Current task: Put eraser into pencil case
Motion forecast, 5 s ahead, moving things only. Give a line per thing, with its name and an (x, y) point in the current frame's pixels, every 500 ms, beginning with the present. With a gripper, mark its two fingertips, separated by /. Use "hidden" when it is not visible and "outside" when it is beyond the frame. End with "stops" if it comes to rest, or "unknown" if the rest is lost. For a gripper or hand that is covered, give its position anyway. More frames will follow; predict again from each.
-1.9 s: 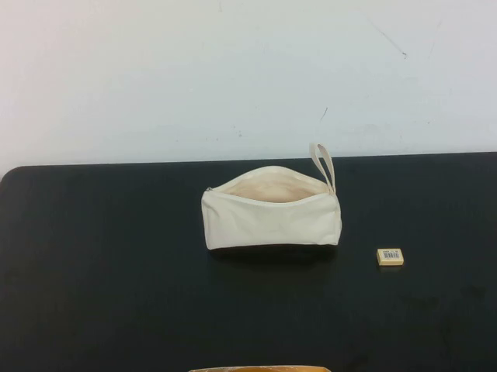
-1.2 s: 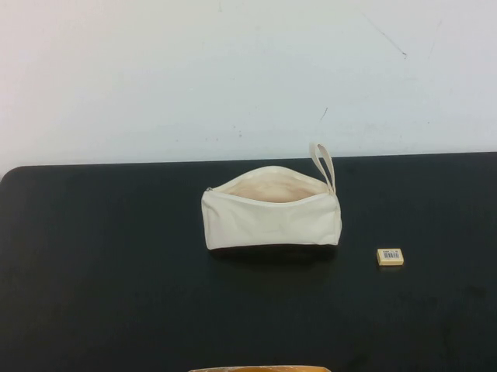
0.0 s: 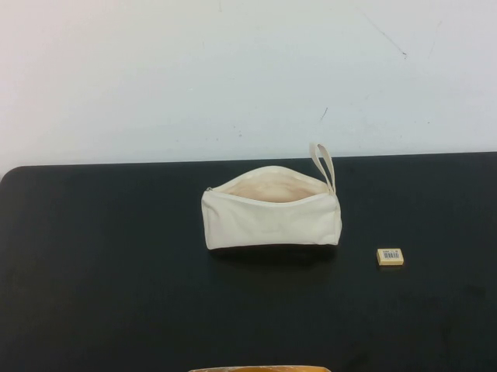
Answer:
small yellow eraser: (390, 257) (390, 257) (390, 257) (390, 257) (390, 257) (390, 257) (390, 265) (367, 245) (309, 177) (266, 127) hidden
robot's right gripper: outside outside outside outside (411, 273)/(412, 270) (394, 256)/(397, 228) (392, 273)/(395, 247) (404, 283)/(405, 272) (299, 178)/(304, 171) (266, 147)/(275, 140) (267, 130)/(270, 127)

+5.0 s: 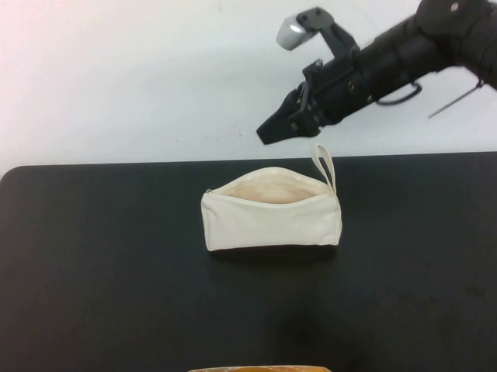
robot's right gripper: (264, 133)/(269, 129) (395, 20)/(395, 20) outside outside outside outside outside outside outside outside outside

